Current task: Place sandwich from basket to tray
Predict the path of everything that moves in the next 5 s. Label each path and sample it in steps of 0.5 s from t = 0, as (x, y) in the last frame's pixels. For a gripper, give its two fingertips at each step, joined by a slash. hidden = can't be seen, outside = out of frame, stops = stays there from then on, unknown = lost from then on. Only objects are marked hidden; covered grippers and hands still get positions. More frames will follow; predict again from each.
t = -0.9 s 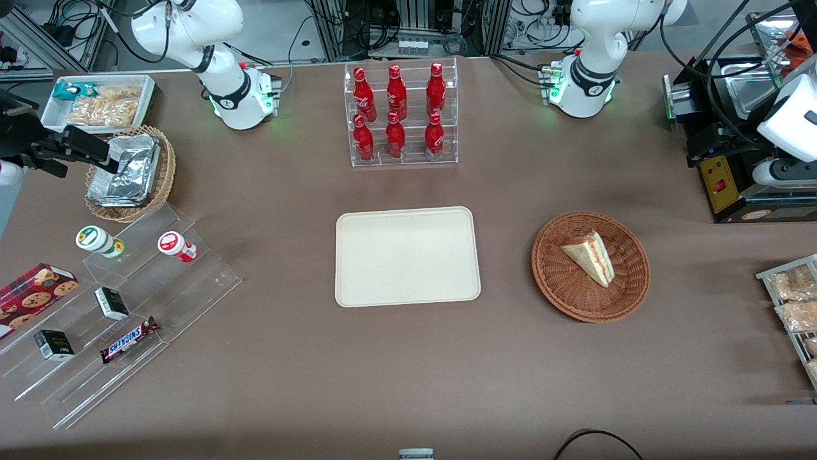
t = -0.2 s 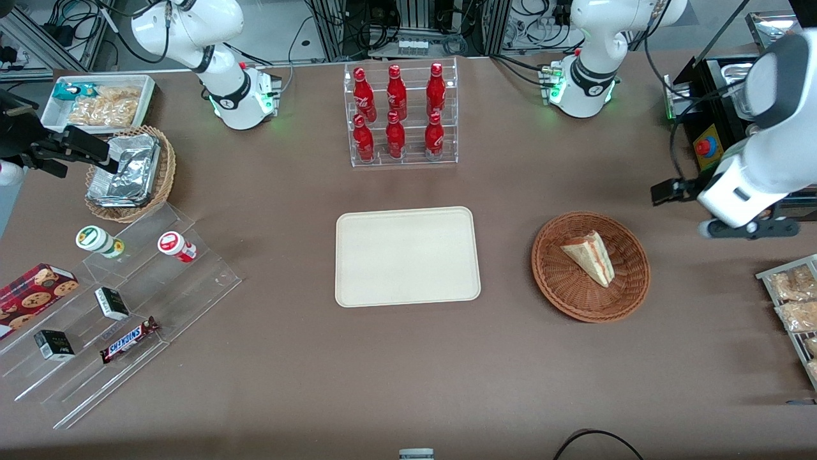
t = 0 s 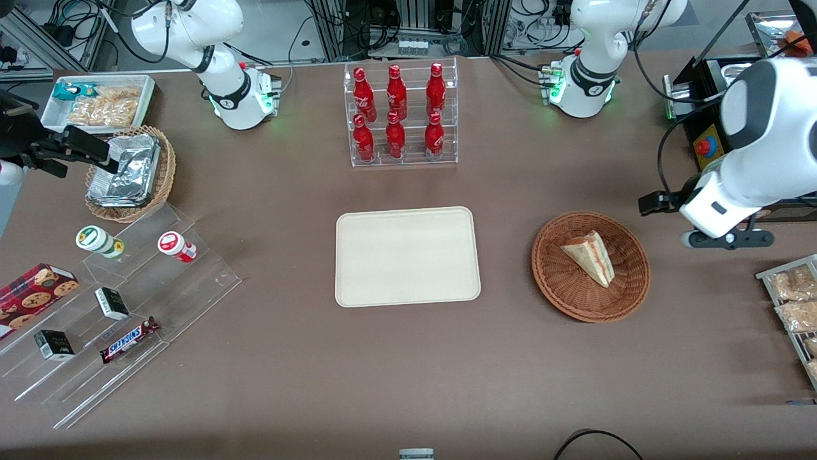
triangular sandwich: (590, 258) (590, 258) (590, 258) (590, 258) (590, 258) (589, 257) (554, 257) (488, 259) (435, 259) (406, 258) (406, 259)
gripper: (643, 213)/(688, 211) (607, 236)/(644, 225) (595, 246)/(620, 223) (587, 260)/(606, 234) (580, 260)/(596, 236) (590, 250)/(595, 243) (553, 244)/(558, 241) (481, 239)/(487, 237) (426, 244)/(431, 242) (405, 244)/(410, 243) (398, 248)/(415, 244)

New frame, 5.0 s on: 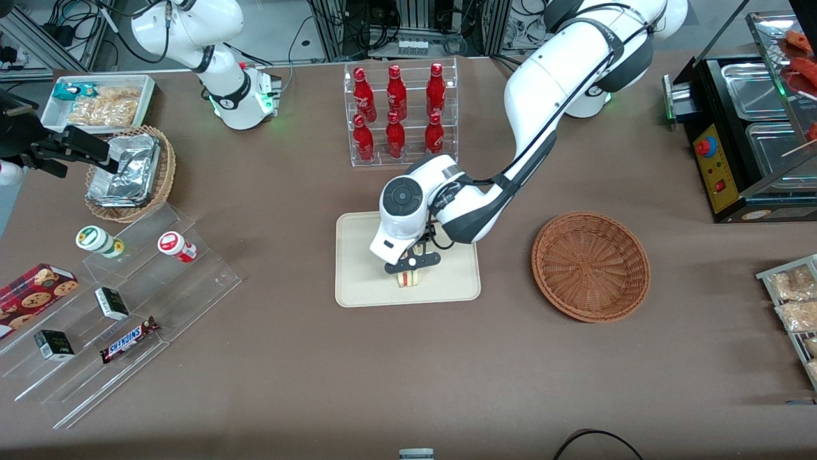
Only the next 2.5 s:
gripper: (396, 248)/(416, 244) (391, 247)/(427, 238) (441, 240)/(479, 224) (519, 243)/(560, 229) (576, 217)/(621, 209) (632, 185)/(682, 182)

